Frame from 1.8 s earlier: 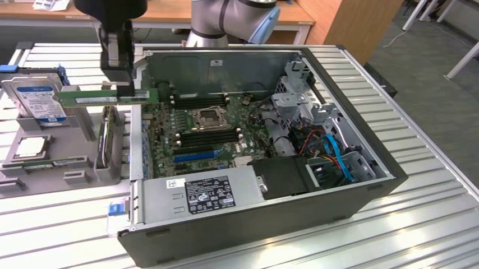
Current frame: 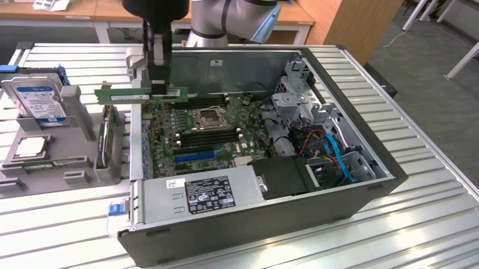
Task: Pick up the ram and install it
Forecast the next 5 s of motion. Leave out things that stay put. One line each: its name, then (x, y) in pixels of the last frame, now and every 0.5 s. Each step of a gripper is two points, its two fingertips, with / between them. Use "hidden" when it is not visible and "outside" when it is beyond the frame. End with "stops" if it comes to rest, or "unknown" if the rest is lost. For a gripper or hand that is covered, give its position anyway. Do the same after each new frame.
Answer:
green RAM stick: (141, 96) (150, 96) (158, 95) (166, 95) (173, 94) (180, 94) (186, 93) (193, 93) (200, 93) (205, 92) (208, 92)
black robot gripper: (159, 95)/(159, 92) (168, 95)/(168, 92) (176, 94)/(176, 91) (184, 94)/(184, 91) (191, 93)/(191, 90) (198, 93)/(198, 90) (205, 93)/(205, 90) (212, 92)/(212, 89) (218, 92)/(218, 89) (222, 91)/(222, 88) (226, 91)/(226, 88)

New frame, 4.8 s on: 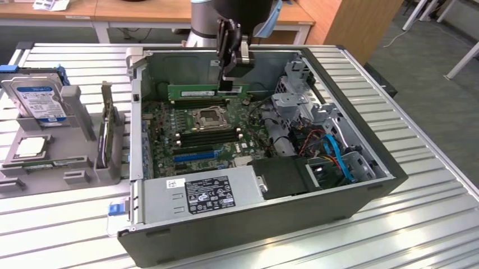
green RAM stick: (208, 92) (209, 92) (210, 92) (210, 93) (210, 92) (210, 91) (210, 91) (209, 89) (209, 87) (208, 85) (207, 82)
black robot gripper: (225, 91)/(225, 88) (226, 91)/(226, 88) (227, 91)/(227, 88) (228, 91)/(228, 88) (227, 91)/(227, 88) (227, 90)/(227, 87) (226, 89)/(226, 86) (225, 88)/(225, 85) (225, 85)/(225, 82) (224, 83)/(224, 80) (223, 81)/(223, 78)

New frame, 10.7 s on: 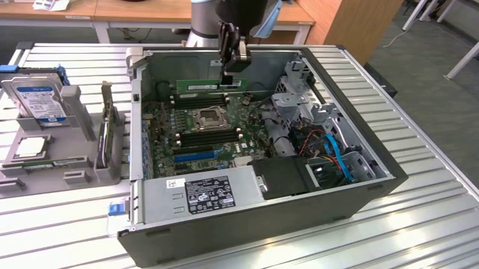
green RAM stick: (212, 87) (214, 87) (215, 87) (214, 89) (214, 92) (215, 93) stops
black robot gripper: (227, 85)/(227, 82) (229, 85)/(229, 82) (230, 85)/(230, 82) (229, 88)/(229, 85) (229, 90)/(229, 87) (230, 91)/(230, 88) stops

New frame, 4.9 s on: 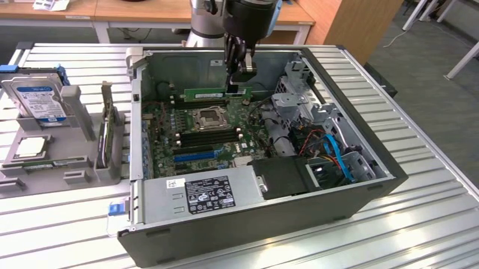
green RAM stick: (218, 95) (218, 97) (218, 99) (217, 102) (217, 104) (216, 107) (216, 109) (215, 111) (215, 114) (215, 116) (215, 118)
black robot gripper: (232, 93)/(232, 90) (232, 95)/(232, 92) (232, 98)/(232, 95) (231, 100)/(231, 97) (231, 103)/(231, 100) (231, 105)/(231, 102) (230, 108)/(230, 105) (230, 110)/(230, 107) (229, 113)/(229, 110) (228, 115)/(228, 112) (228, 117)/(228, 114)

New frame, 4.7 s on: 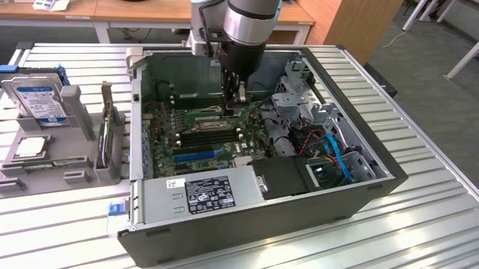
green RAM stick: (215, 117) (214, 118) (214, 120) (214, 123) (214, 124) (213, 126) (213, 126) (211, 126) stops
black robot gripper: (228, 116)/(228, 113) (228, 118)/(228, 115) (228, 119)/(228, 116) (228, 121)/(228, 118) (227, 123)/(227, 120) (227, 124)/(227, 121) (226, 124)/(226, 121) (224, 124)/(224, 121) stops

